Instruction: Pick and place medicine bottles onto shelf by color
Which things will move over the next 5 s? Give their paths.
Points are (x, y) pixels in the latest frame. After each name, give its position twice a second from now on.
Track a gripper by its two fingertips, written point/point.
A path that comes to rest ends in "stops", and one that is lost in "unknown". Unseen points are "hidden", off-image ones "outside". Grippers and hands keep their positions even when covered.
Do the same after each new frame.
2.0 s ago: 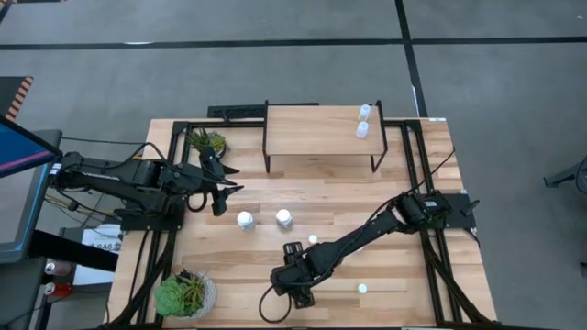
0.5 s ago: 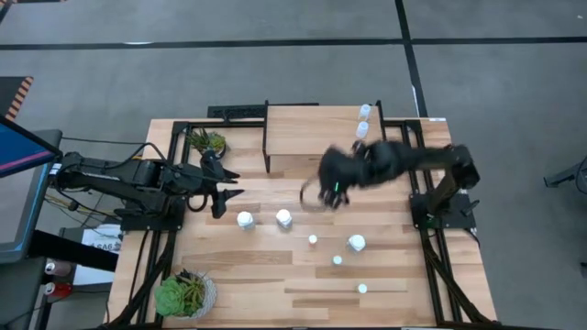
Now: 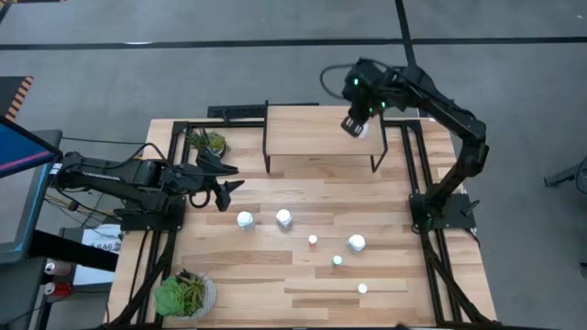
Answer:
robot's left gripper: (239, 169)/(245, 181) (240, 167)/(247, 178) (243, 169)/(250, 179) (243, 169)/(250, 180) (243, 169)/(250, 180) (243, 169)/(250, 180) (243, 169)/(250, 180) (244, 172)/(250, 183) (240, 184)/(245, 199) (235, 204)/(240, 223) (244, 215)/(248, 233)
robot's right gripper: (350, 114)/(354, 109) (350, 116)/(353, 110) (349, 119)/(351, 114) (348, 120)/(350, 115) (348, 121)/(350, 115) (348, 122)/(351, 113) (346, 116)/(350, 106) (361, 118)/(366, 108) (384, 144)/(390, 134) (381, 168)/(386, 159) (379, 174)/(384, 165)

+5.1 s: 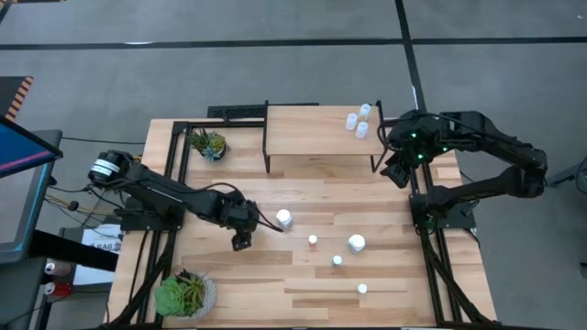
large white medicine bottle: hidden (254, 220) (265, 181) (276, 128) (280, 116) stops
robot's left gripper: (248, 215)/(251, 233) (249, 220)/(250, 229) (267, 181)/(268, 190) (273, 119)/(275, 126) (280, 112)/(281, 120) (279, 111)/(278, 120) (280, 108)/(279, 121) (282, 101)/(282, 115) (288, 105)/(288, 122) (276, 150)/(274, 166) (262, 189)/(258, 204)
robot's right gripper: (379, 174)/(385, 165) (379, 174)/(384, 165) (379, 174)/(384, 165) (379, 174)/(384, 165) (379, 174)/(384, 165) (379, 174)/(384, 165) (379, 174)/(384, 165) (379, 175)/(384, 165) (380, 175)/(386, 166) (387, 193)/(392, 183) (398, 225)/(407, 215)

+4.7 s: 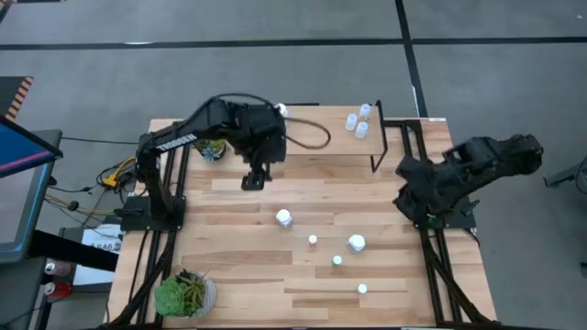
large white medicine bottle: (356, 244) (356, 244) (356, 244) (356, 244) (356, 244) (340, 230) (325, 215) (316, 214) (307, 212) (303, 208) (298, 204)
robot's left gripper: (274, 164)/(271, 180) (254, 199)/(249, 215) (254, 221)/(250, 237) (251, 228)/(247, 245) (256, 222)/(253, 240) (256, 220)/(254, 238) (257, 219)/(254, 237) (258, 217)/(256, 235) stops
robot's right gripper: (393, 203)/(400, 193) (394, 240)/(403, 232) (382, 249)/(387, 243) (387, 244)/(391, 240) (370, 260)/(372, 257) (350, 243)/(353, 241) (330, 219)/(331, 217) (328, 222)/(329, 220) (308, 225)/(310, 223) (306, 215)/(308, 213) (343, 218)/(344, 215)

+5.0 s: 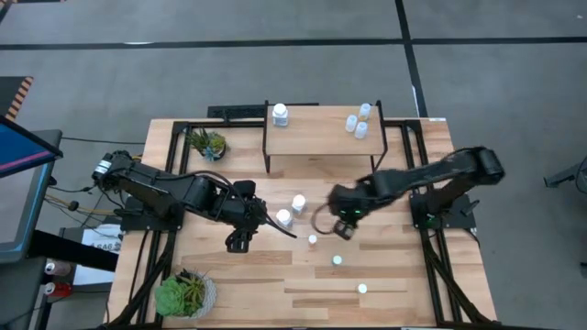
large white medicine bottle: (284, 219) (284, 219) (284, 219) (284, 219) (284, 219) (284, 219) (284, 219) (285, 219) (285, 219) hidden (285, 148)
robot's left gripper: (259, 214)/(257, 231) (266, 204)/(267, 222) (279, 186)/(284, 201) (285, 199)/(287, 214) (286, 199)/(283, 215) (286, 204)/(281, 225) (288, 208)/(282, 227) (287, 211)/(283, 225) (285, 215)/(284, 223) (293, 187)/(293, 196) (280, 142)/(282, 151)
robot's right gripper: (343, 218)/(344, 215) (371, 209)/(372, 206) (370, 196)/(376, 187) (372, 188)/(379, 176) (372, 187)/(378, 176) (381, 182)/(385, 171) stops

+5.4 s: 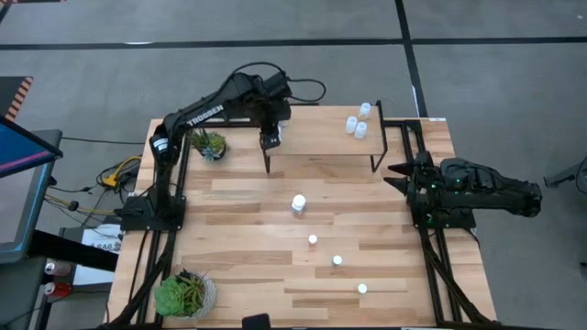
robot's left gripper: (273, 128)/(275, 136) (274, 123)/(276, 132) (275, 111)/(278, 125) (282, 116)/(285, 130) (284, 148)/(287, 163) (291, 192)/(292, 207) (291, 197)/(299, 209) (291, 196)/(303, 208) (296, 194)/(308, 206) (299, 198)/(305, 204) (301, 199)/(306, 206)

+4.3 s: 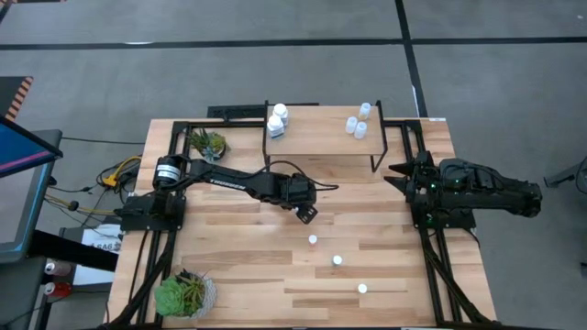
large white medicine bottle: (298, 204) hidden hidden hidden hidden hidden hidden hidden hidden hidden (281, 134)
robot's left gripper: (297, 196)/(308, 206) (299, 203)/(304, 209) (298, 152)/(302, 160) (286, 135)/(290, 142) (281, 135)/(283, 143) (281, 127)/(283, 136) (284, 125)/(286, 136) (287, 116)/(290, 130) (298, 133)/(301, 149) (290, 162)/(291, 177) (285, 200)/(283, 215)
robot's right gripper: (383, 177)/(388, 167) (383, 177)/(388, 167) (383, 177)/(388, 167) (383, 177)/(388, 167) (383, 177)/(388, 167) (383, 177)/(388, 167) (383, 177)/(388, 167) (383, 177)/(388, 167) (383, 177)/(388, 167) (382, 180)/(386, 171) (379, 192)/(374, 183)

